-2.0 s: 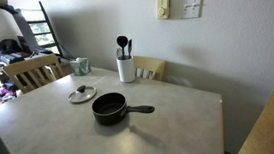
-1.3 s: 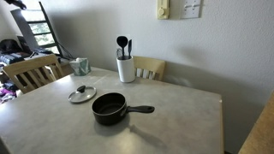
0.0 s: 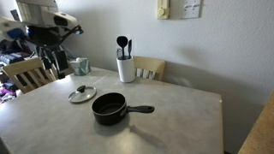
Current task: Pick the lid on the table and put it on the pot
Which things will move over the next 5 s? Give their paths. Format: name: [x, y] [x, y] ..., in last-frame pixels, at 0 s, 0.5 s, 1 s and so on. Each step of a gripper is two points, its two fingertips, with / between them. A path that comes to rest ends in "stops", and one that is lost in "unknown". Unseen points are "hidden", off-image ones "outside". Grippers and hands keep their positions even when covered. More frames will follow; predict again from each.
gripper: [62, 78]/[49, 70] [76, 79]/[62, 73] [76, 80]/[63, 75] [80, 82]/[68, 78] [80, 83]/[69, 79] [83, 84]/[72, 81] [90, 86]/[79, 84] [79, 85]/[67, 84] [76, 85]/[64, 84] [79, 82]/[68, 81] [92, 84]/[80, 84]

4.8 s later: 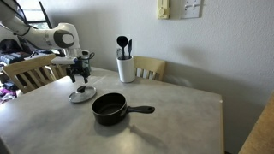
glass lid with black knob: [82, 94] [82, 94] [82, 94] [82, 94] [82, 94] [82, 94] [82, 94] [82, 94] [83, 94] [82, 92] [83, 87]
gripper: [86, 83]/[75, 82] [94, 85]/[82, 84] [88, 85]/[76, 83] [86, 89]/[75, 86] [82, 91]/[72, 88] [85, 92]/[73, 90] [85, 91]/[73, 90] [88, 91]/[77, 89] [86, 91]/[81, 91] [84, 91]/[80, 91] [84, 82]/[79, 82]

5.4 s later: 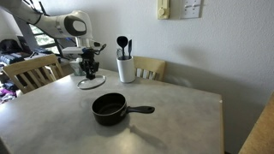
glass lid with black knob: [92, 82] [98, 83] [104, 84] [107, 90] [110, 96] [103, 100] [92, 98] [94, 99] [96, 100] [97, 101] [101, 100]
gripper: [94, 79]/[89, 78] [102, 77]/[97, 76] [109, 80]/[102, 81] [124, 94]/[116, 95] [124, 96]/[117, 97] [107, 94]/[99, 96] [96, 91]/[88, 93] [99, 92]/[90, 94] [101, 92]/[93, 94] [101, 93]/[93, 95] [107, 95]/[99, 97]

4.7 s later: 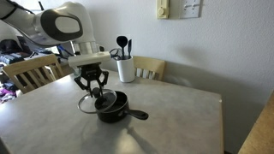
glass lid with black knob: [97, 101] [103, 99] [108, 98] [110, 97] [111, 98] [111, 98] [111, 98] [110, 99] [108, 101] stops
gripper: [102, 94]/[93, 97] [109, 94]/[102, 96] [113, 91]/[106, 93] [115, 92]/[107, 95] [115, 93]/[107, 95] [115, 93]/[107, 95] [115, 93]/[107, 95] [114, 93]/[107, 95] [112, 95]/[104, 97] [112, 97]/[102, 100] [114, 93]/[96, 98]

